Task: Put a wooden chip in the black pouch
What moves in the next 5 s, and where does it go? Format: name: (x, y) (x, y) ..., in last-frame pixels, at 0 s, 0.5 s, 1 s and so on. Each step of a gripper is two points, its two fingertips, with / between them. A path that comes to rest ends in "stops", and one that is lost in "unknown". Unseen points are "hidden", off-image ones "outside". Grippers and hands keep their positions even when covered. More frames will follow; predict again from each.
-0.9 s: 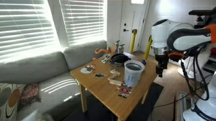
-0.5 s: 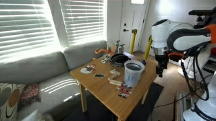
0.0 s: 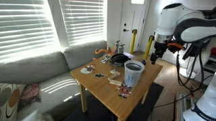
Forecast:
translucent plastic container: (133, 73) (133, 73) (133, 73) (133, 73) (132, 73) (130, 72) (128, 71) (128, 71) (128, 71) (128, 71) (130, 72)
gripper: (160, 58)/(153, 64) (155, 51)/(146, 54) (153, 51)/(144, 53) (148, 55)/(139, 54) (144, 61)/(135, 60) (142, 61)/(132, 59) (141, 62)/(132, 60) (138, 62)/(129, 60) (137, 64)/(129, 62) (136, 64)/(132, 64) (147, 58)/(143, 59)

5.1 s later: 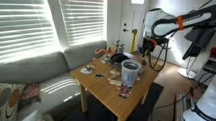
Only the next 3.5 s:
small wooden block: (145, 59) (142, 48) (136, 44) (129, 43) (125, 48) (122, 53) (120, 56) hidden
gripper: (147, 56)/(144, 57) (143, 47)/(140, 47) (138, 41)/(135, 41) (129, 43)/(126, 42) (123, 47)/(120, 45) (123, 52)/(121, 50) (124, 54)/(121, 51) (126, 49)/(120, 43)

